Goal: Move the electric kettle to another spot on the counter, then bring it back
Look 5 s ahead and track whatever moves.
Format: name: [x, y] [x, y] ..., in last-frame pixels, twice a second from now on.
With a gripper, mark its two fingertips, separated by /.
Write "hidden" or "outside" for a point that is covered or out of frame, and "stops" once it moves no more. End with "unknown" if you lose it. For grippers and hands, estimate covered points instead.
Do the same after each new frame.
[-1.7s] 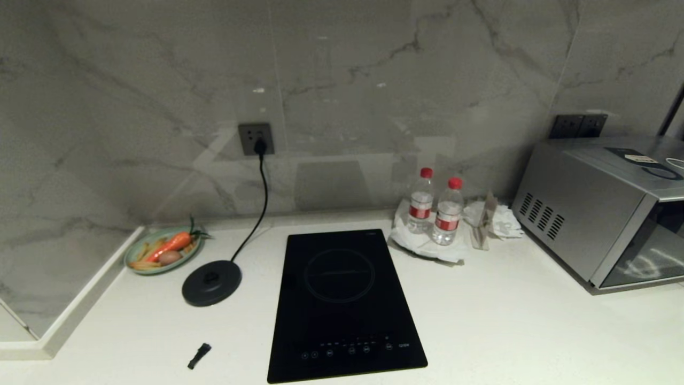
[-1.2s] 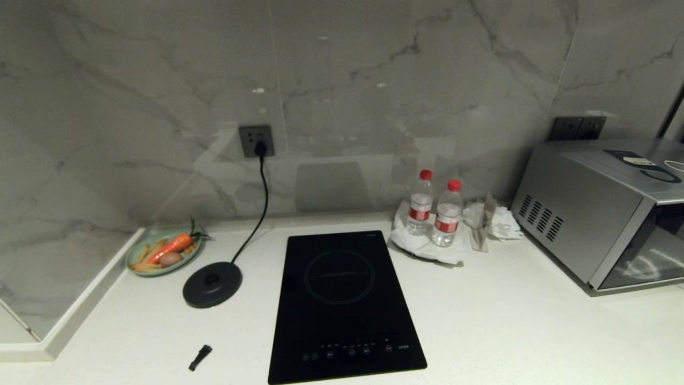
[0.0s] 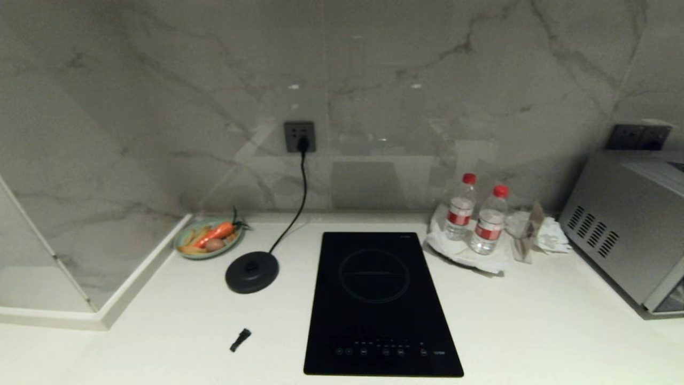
robot's left gripper: outside outside outside outside outside outside [37, 282]/[39, 282] [147, 278]/[149, 277] [142, 303]/[144, 303] [133, 299]/[141, 296] [121, 305]/[160, 291]

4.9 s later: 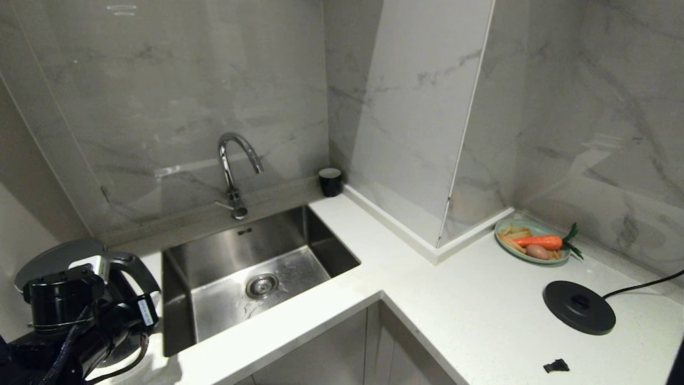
robot's left gripper: [123, 306]/[156, 295] [121, 297]/[169, 280] [126, 287]/[177, 270] [130, 280]/[182, 263] [135, 272]/[186, 255] [136, 267]/[186, 250] [130, 267]/[181, 250] [130, 269]/[180, 252] [143, 266]/[166, 259] [148, 263]/[160, 259] [144, 254]/[156, 250]

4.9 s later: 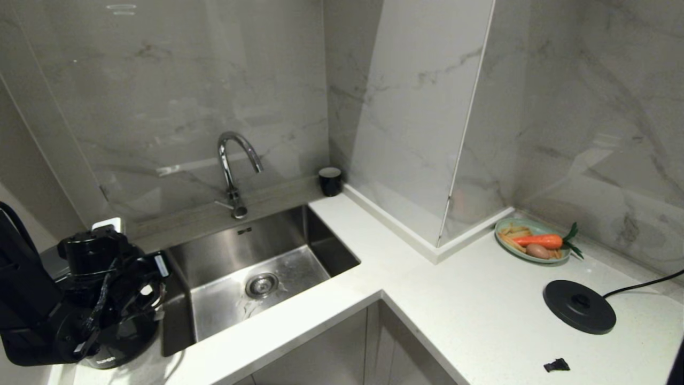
black electric kettle: [94, 303] [93, 296] [92, 283] [94, 273] [95, 274] [95, 276] [94, 278] [96, 279] [103, 277] [120, 275] [140, 273]
robot's left gripper: [146, 257]/[157, 254] [143, 243]/[156, 240] [148, 233]/[161, 230] [157, 220]/[170, 218] [157, 221]/[171, 218] [157, 221]/[170, 219] [157, 221]/[171, 218] [155, 222]/[169, 219] [156, 222]/[170, 220] [176, 227]/[190, 225] [208, 221]/[222, 220]

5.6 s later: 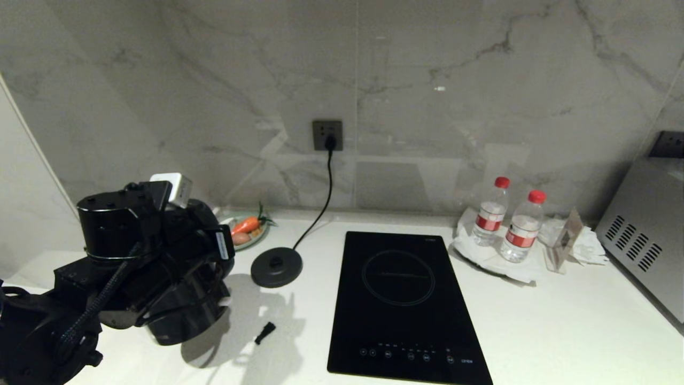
black electric kettle: [165, 272] [179, 267] [196, 262] [223, 256] [250, 246] [263, 244] stops
robot's left gripper: [217, 218]/[230, 217] [220, 218]/[233, 217] [242, 208]/[256, 207] [270, 207]/[282, 206] [290, 202]/[301, 202] [301, 205]/[311, 205] [304, 213]/[314, 213] [302, 220]/[312, 220] [302, 225]/[312, 225] [292, 227]/[323, 227] [282, 230]/[321, 229]

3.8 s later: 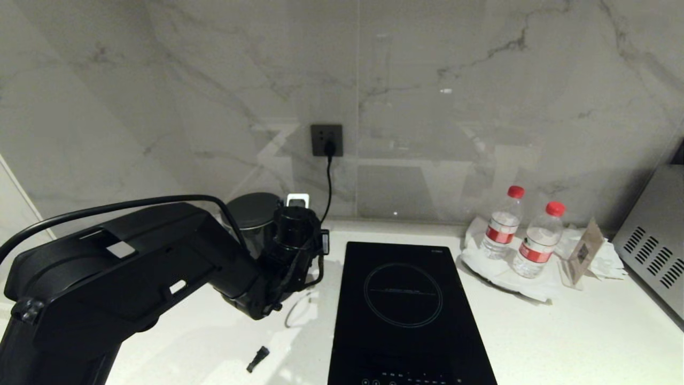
robot's left gripper: [302, 224]/[312, 224] [295, 225]/[320, 225] [285, 234]/[321, 234] [281, 233]/[322, 233] [294, 237]/[337, 238] [288, 242]/[333, 244] [279, 251]/[325, 252] [273, 267]/[320, 270] [285, 290]/[333, 297] [288, 301]/[333, 313] [287, 303]/[333, 317]

